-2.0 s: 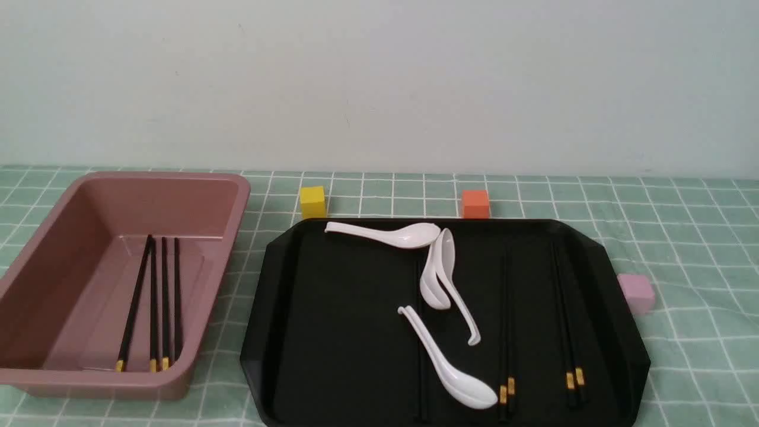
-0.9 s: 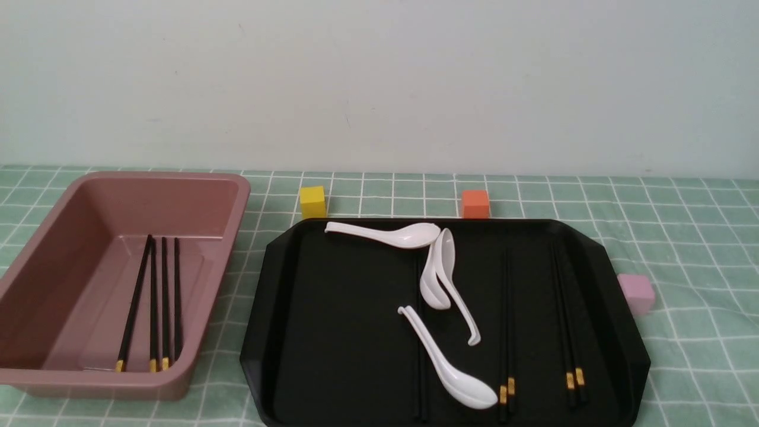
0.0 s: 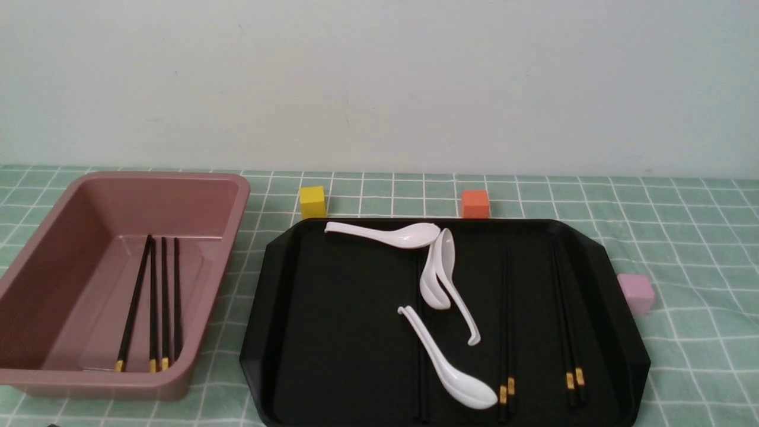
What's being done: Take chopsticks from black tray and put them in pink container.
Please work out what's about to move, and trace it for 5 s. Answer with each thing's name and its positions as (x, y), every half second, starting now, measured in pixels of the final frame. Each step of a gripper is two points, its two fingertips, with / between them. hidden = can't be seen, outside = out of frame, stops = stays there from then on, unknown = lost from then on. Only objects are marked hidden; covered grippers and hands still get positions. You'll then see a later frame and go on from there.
black chopstick: (419, 336) (419, 336) (419, 336) (419, 336) (419, 336) (419, 336) (414, 333) (320, 253) (165, 235) (132, 252) (167, 301)
black chopstick: (425, 336) (425, 336) (425, 336) (425, 336) (425, 336) (425, 336) (419, 333) (325, 253) (169, 235) (138, 251) (180, 299)
white soup spoon: (451, 365) (451, 365) (451, 365) (451, 365) (451, 365) (457, 364) (455, 361) (429, 366) (421, 366) stops
white soup spoon: (389, 235) (389, 235) hidden hidden hidden hidden hidden (377, 246) (378, 239) (377, 242) (376, 246)
robot's left gripper: outside (29, 344)/(31, 338) outside (365, 392)/(387, 391) (403, 380)/(438, 378) (407, 386)/(440, 385) (409, 384)/(419, 384) (343, 299)/(355, 297) (142, 255)/(155, 253) (120, 279)/(132, 277) (93, 298)/(129, 293)

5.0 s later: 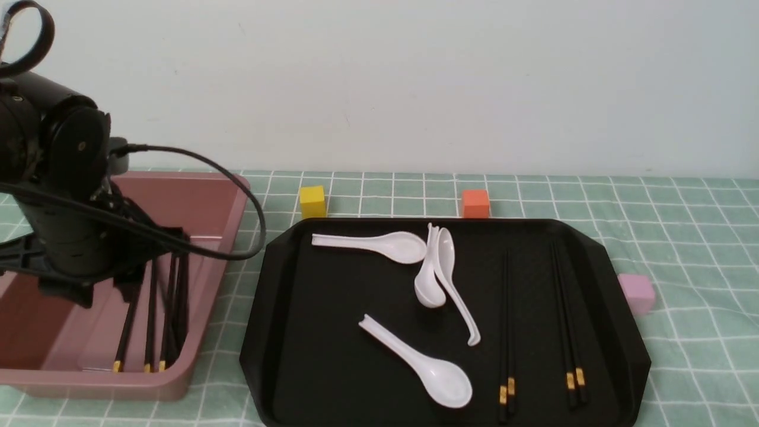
robot's left gripper: (93, 298)/(129, 293) outside outside outside outside outside outside stops

